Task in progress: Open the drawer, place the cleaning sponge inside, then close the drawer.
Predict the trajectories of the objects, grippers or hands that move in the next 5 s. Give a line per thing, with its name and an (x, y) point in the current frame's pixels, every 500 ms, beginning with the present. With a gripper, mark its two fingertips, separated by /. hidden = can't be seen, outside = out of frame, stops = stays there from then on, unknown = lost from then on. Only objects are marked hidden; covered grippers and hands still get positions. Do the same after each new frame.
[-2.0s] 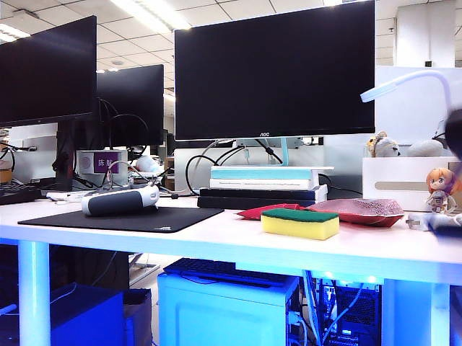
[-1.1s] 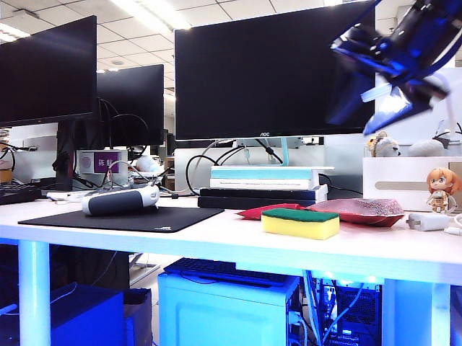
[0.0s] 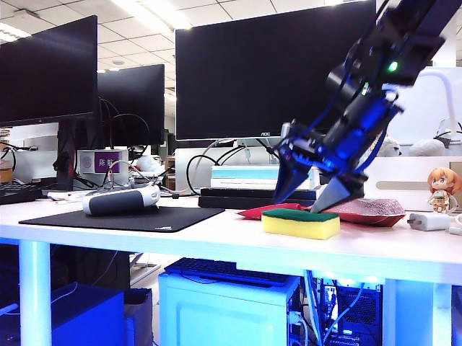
yellow and green cleaning sponge: (300, 224) (303, 209) (301, 219) (301, 216) hidden hidden hidden hidden hidden hidden hidden
robot's right gripper: (276, 199)/(313, 209) (282, 221)/(321, 226) (293, 222)/(319, 226) (317, 198)/(320, 199) outside outside outside outside outside outside outside

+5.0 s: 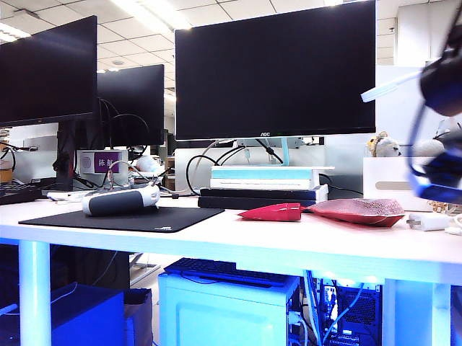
white drawer: hidden hidden hidden hidden hidden (456, 311) (453, 306) (450, 298) stops
robot's right gripper: outside outside outside outside outside outside outside outside outside (429, 196)/(431, 195) (416, 30)/(419, 29)

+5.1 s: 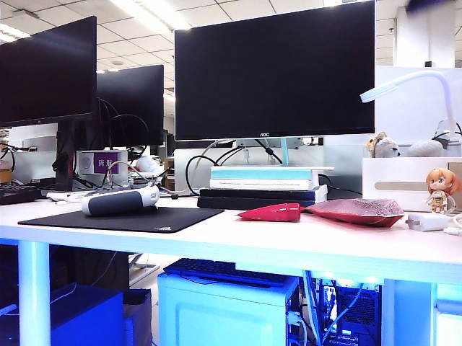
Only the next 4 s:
robot's left gripper: outside outside (39, 85)/(39, 85) outside outside outside stops
robot's right gripper: outside (452, 41)/(454, 42) outside outside outside outside outside outside outside

